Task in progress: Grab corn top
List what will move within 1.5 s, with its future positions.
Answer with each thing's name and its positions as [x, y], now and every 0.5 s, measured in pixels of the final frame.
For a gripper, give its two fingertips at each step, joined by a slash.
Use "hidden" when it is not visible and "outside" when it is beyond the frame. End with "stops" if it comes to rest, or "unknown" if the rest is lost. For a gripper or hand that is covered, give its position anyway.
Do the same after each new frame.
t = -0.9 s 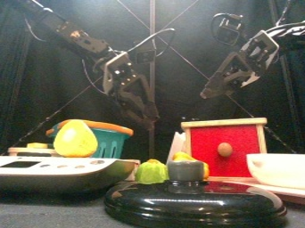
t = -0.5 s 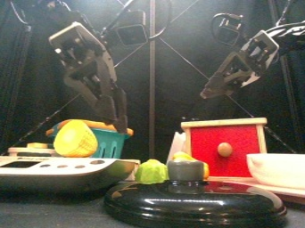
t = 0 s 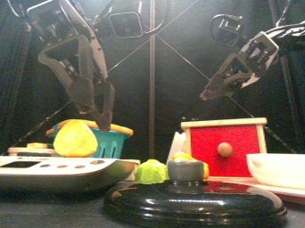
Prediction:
left gripper: [85, 113]/[105, 131] [71, 140]/[96, 152] [74, 147]/[94, 150] [79, 145]/[96, 146]

